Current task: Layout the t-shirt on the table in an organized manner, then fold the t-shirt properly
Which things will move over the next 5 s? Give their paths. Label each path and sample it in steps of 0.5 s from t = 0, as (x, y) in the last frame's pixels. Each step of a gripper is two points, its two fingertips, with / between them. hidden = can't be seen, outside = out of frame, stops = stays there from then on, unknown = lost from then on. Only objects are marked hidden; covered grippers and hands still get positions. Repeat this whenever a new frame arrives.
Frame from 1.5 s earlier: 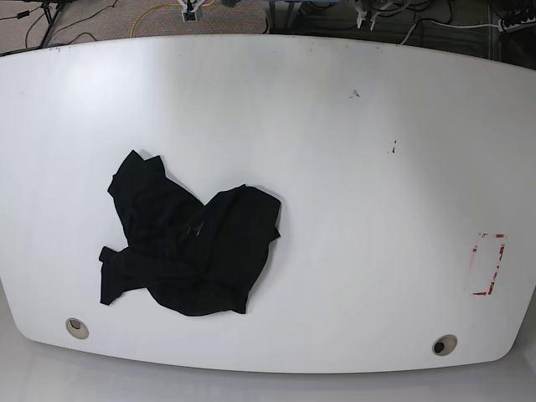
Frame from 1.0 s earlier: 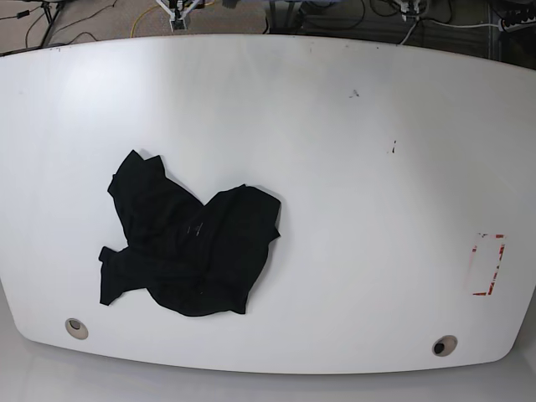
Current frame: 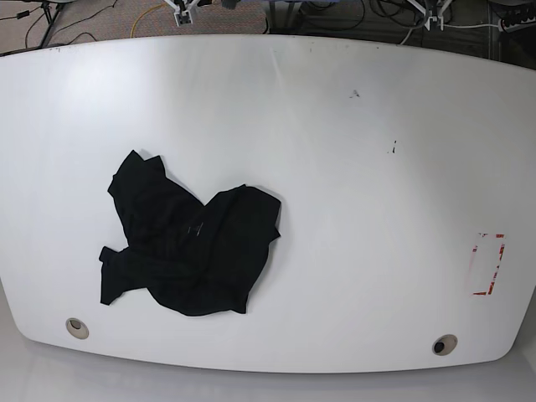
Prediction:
robot's left gripper: (425, 8)/(416, 8) (424, 1)/(415, 1) outside outside (437, 20)/(425, 18) (433, 62)/(420, 59) (447, 110)/(414, 102) (452, 149)/(418, 142) (453, 148)/(419, 141) (460, 146)/(427, 139) (461, 146)/(427, 139)
robot's right gripper: (208, 4)/(204, 5) outside outside outside outside (180, 33)/(179, 33) (174, 85)/(172, 85) (192, 141)/(155, 148) (234, 196)/(190, 214) (244, 206)/(205, 222) (246, 197)/(220, 206)

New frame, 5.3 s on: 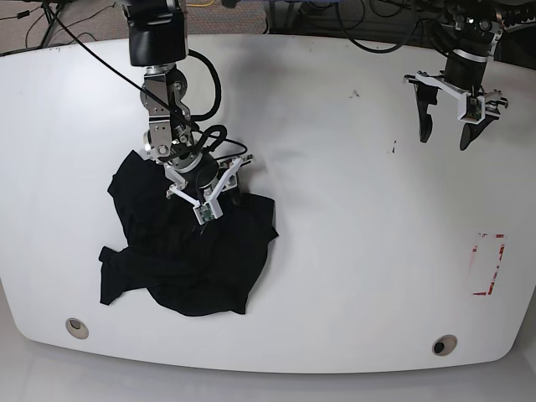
black t-shirt: (189, 243) (187, 244) (190, 248) (215, 262) (240, 276) (278, 295) (305, 305) (304, 303) (300, 300) (296, 297) (292, 294)
robot's left gripper: (461, 146)/(427, 140) (460, 146)/(426, 140) (451, 147)/(417, 140) (403, 174)/(371, 163) (352, 184)/(321, 167) (338, 175)/(309, 158) (334, 194)/(305, 180) (352, 233)/(323, 225) (348, 247)/(320, 240) (314, 237)/(313, 237) (323, 230)/(323, 230)
robot's right gripper: (240, 204)/(229, 208) (236, 212)/(233, 213) (237, 235)/(233, 237) (247, 320)/(243, 322) outside outside outside outside outside outside outside

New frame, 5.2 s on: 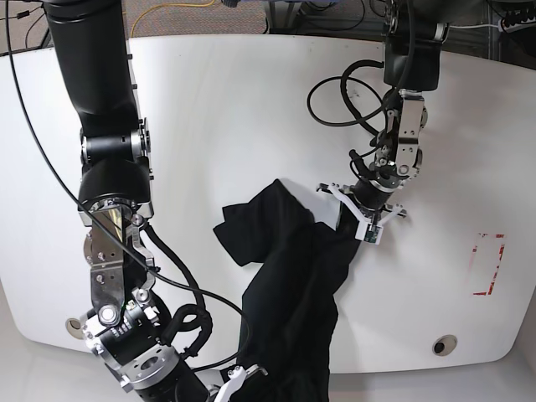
black t-shirt: (290, 293) (303, 291) (322, 302) (330, 332) (325, 348) (278, 328) (271, 268) (275, 236) (280, 204) (281, 193) (281, 187)
robot's left gripper: (339, 233)/(338, 233) (383, 240)/(382, 240) (450, 275)/(449, 275) (510, 365)/(509, 365) outside (485, 335)/(483, 335) (455, 229)/(454, 229) (468, 159)/(467, 159) (463, 117)/(462, 116) (470, 125)/(469, 124) (473, 124)/(472, 123)
robot's right gripper: outside outside outside outside outside (68, 397)/(63, 398) (90, 266)/(86, 266) (112, 196)/(108, 197) (119, 144)/(115, 144) (130, 113)/(125, 114) (153, 96)/(115, 97)

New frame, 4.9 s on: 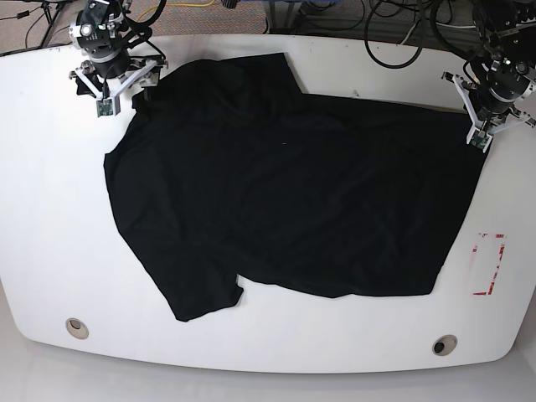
black t-shirt: (281, 187) (281, 187) (281, 187) (281, 187) (279, 184) (267, 173) (261, 167) (259, 166) (250, 168) (244, 169) (244, 169)
robot's left gripper: (473, 124)/(472, 123) (474, 124)/(473, 123) (474, 124)/(473, 123) (478, 126)/(477, 125) (469, 126)/(468, 126) (459, 125)/(459, 124) (439, 113)/(438, 112) (434, 109)/(433, 108) (430, 109)/(429, 108) (425, 108)/(424, 107) (413, 103)/(412, 103)
robot's right gripper: (148, 100)/(111, 101) (147, 98)/(111, 96) (162, 100)/(127, 96) (173, 97)/(144, 92) (160, 85)/(159, 85) (117, 76)/(116, 76) (111, 73)/(110, 74) (117, 70)/(116, 70) (92, 84)/(91, 84) (74, 97)/(73, 97) (89, 84)/(53, 90)

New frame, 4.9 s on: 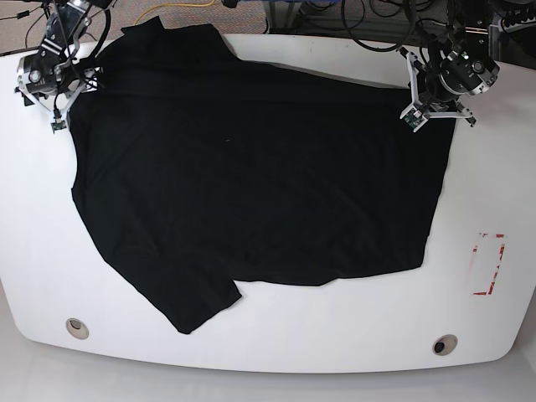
black t-shirt: (244, 169) (244, 168) (244, 167) (244, 167) (244, 166) (244, 166) (246, 165) (240, 174) (237, 180) (237, 184) (238, 188)
robot's left gripper: (414, 104)/(413, 103) (410, 104)/(409, 103) (410, 103)/(409, 102) (410, 101)/(409, 101) (408, 105)/(407, 104) (409, 105)/(408, 104) (417, 116)/(416, 115) (422, 167)/(421, 166) (415, 182)/(414, 181) (413, 204)/(412, 203) (412, 208)/(412, 207)
robot's right gripper: (83, 87)/(52, 92) (99, 70)/(64, 67) (105, 54)/(71, 47) (117, 61)/(85, 54) (121, 62)/(91, 53) (116, 63)/(107, 60) (112, 49)/(110, 49) (104, 66)/(102, 65) (102, 100)/(100, 100) (103, 120)/(101, 120) (109, 127)/(91, 123)

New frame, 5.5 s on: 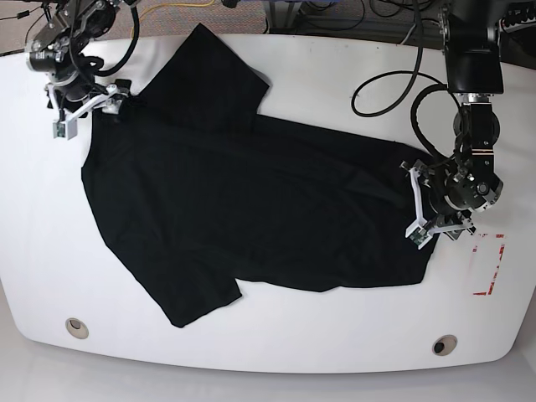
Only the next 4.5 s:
black t-shirt: (242, 190) (244, 190) (245, 190) (245, 190) (247, 191) (255, 193) (257, 194) stops
robot's left gripper: (424, 223)/(401, 202) (443, 244)/(416, 226) (442, 235)/(415, 215) (438, 243)/(411, 223) (448, 237)/(419, 216) (462, 258)/(431, 241) (438, 243)/(413, 217) (456, 266)/(426, 246) (479, 251)/(448, 234) (494, 230)/(462, 219)
robot's right gripper: (122, 121)/(87, 115) (166, 92)/(131, 89) (179, 93)/(146, 90) (197, 93)/(164, 93) (197, 92)/(164, 92) (197, 92)/(164, 93) (196, 92)/(164, 92) (196, 92)/(163, 93) (156, 95)/(120, 95) (151, 108)/(118, 105)

